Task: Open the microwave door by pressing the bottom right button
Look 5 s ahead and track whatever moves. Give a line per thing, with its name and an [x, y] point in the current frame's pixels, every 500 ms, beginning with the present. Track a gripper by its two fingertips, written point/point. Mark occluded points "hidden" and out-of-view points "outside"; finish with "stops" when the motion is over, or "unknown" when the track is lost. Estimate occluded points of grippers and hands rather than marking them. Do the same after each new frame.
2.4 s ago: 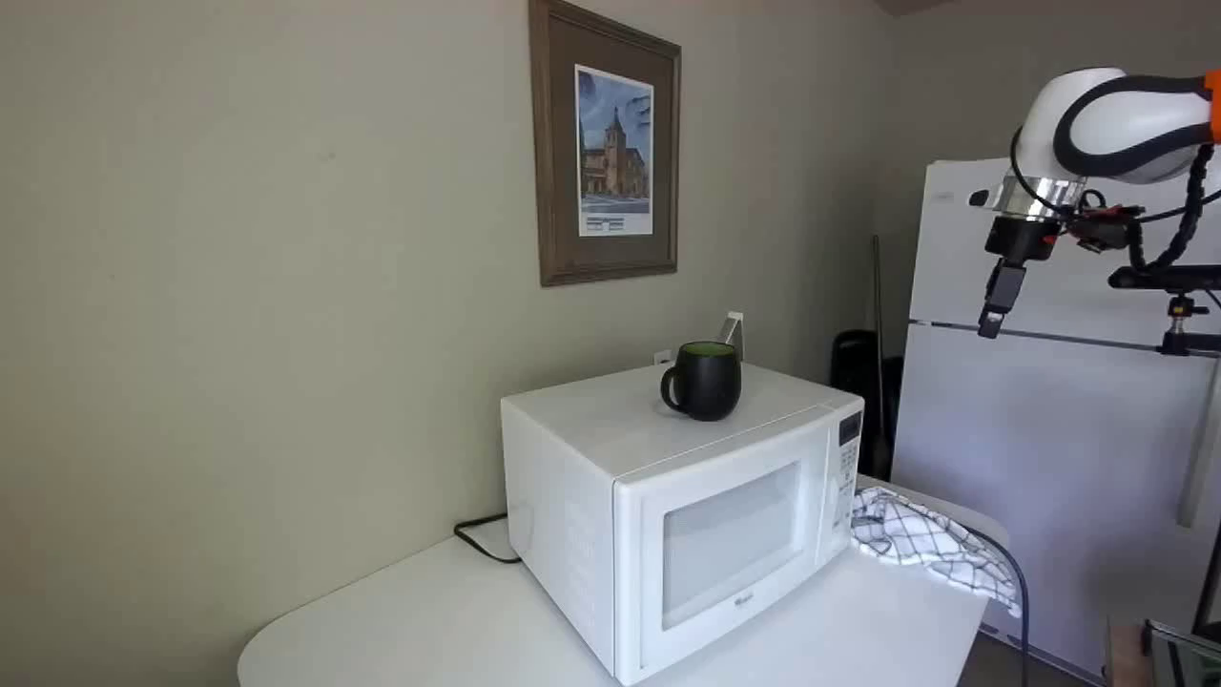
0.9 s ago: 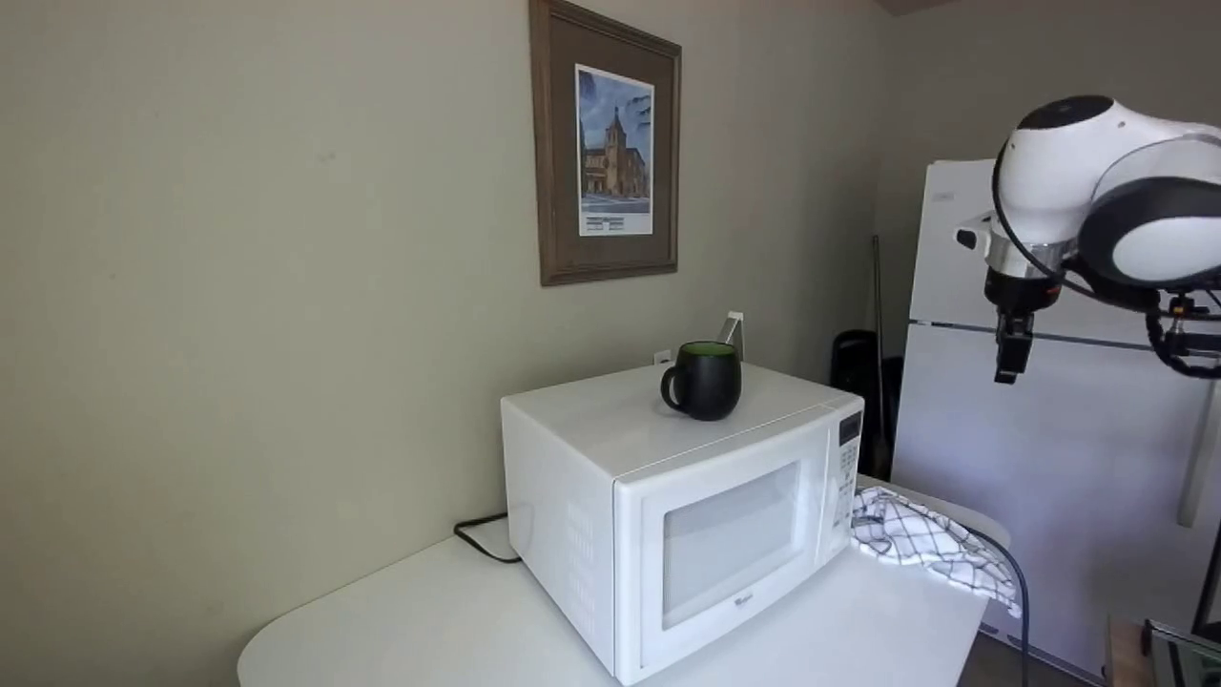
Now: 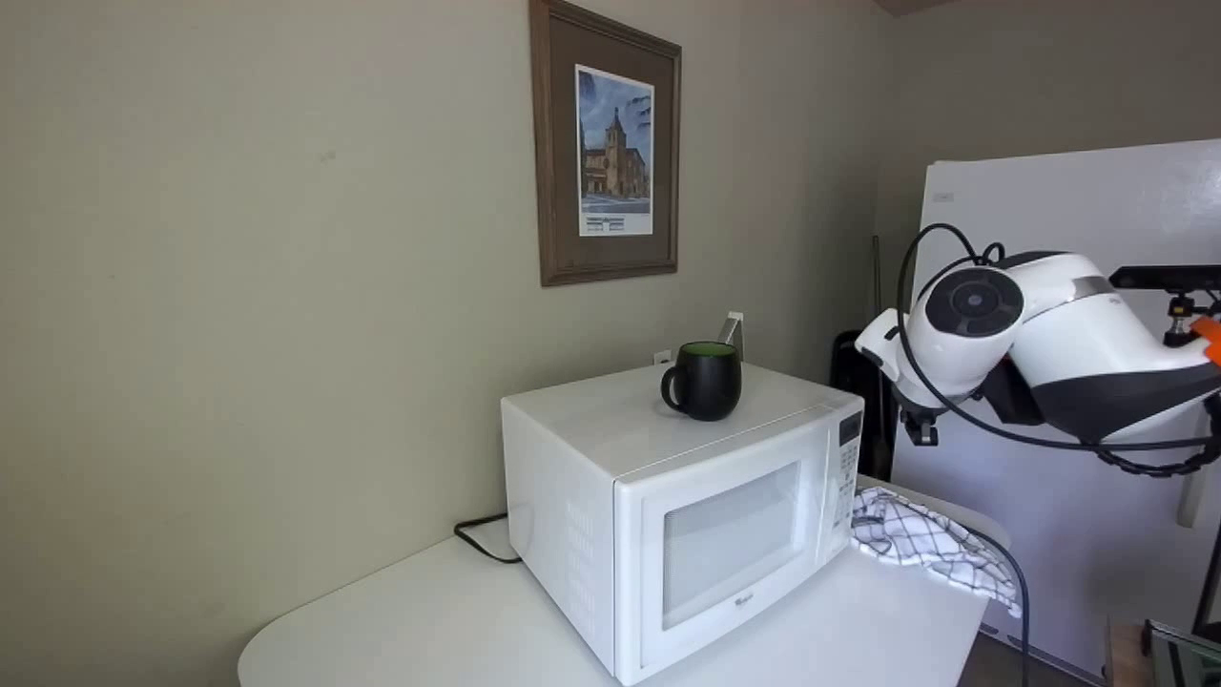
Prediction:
gripper: [905, 415]/[905, 416] [883, 448]/[883, 449] [883, 455]/[884, 456] [883, 493]/[883, 493] [888, 522]/[889, 522] [881, 542]/[882, 542] [868, 547]/[868, 548] [860, 550]/[860, 550] [847, 542]/[847, 542] [844, 550]/[844, 550] [836, 548]/[837, 548]

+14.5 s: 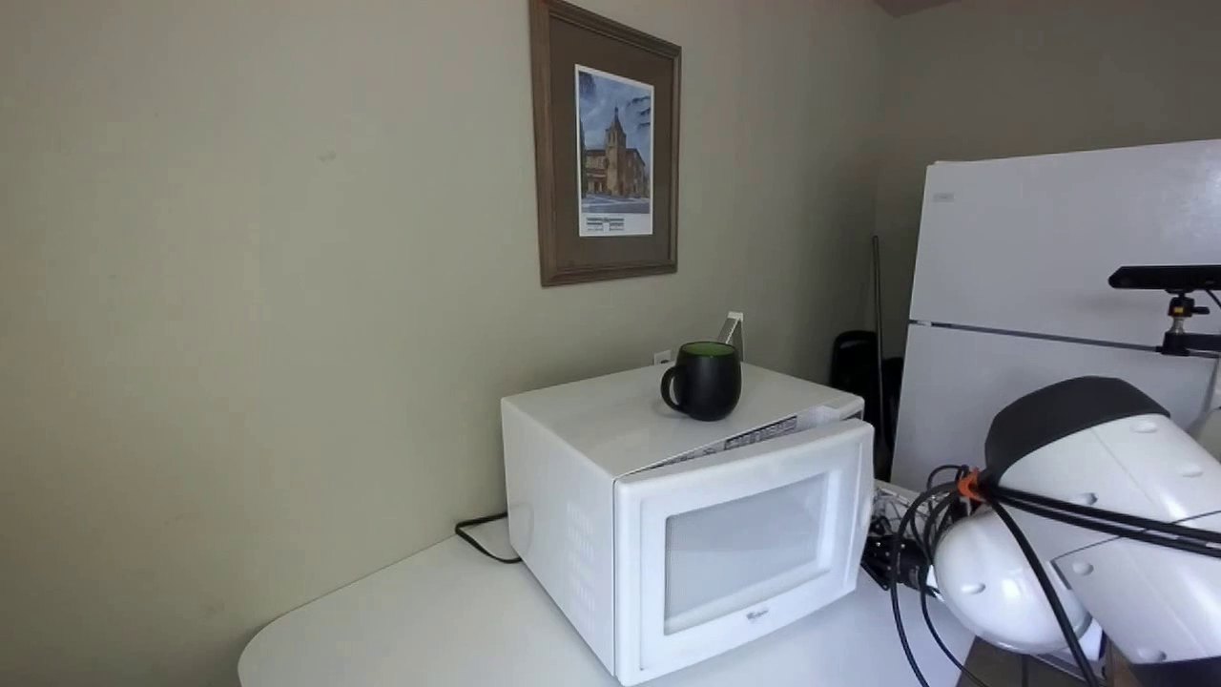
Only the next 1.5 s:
white microwave door: [744, 548] [765, 561] [772, 567] [784, 578]
gripper: [836, 541]/[836, 542] [840, 549]/[840, 550] [875, 567]/[875, 567] [889, 571]/[889, 571]

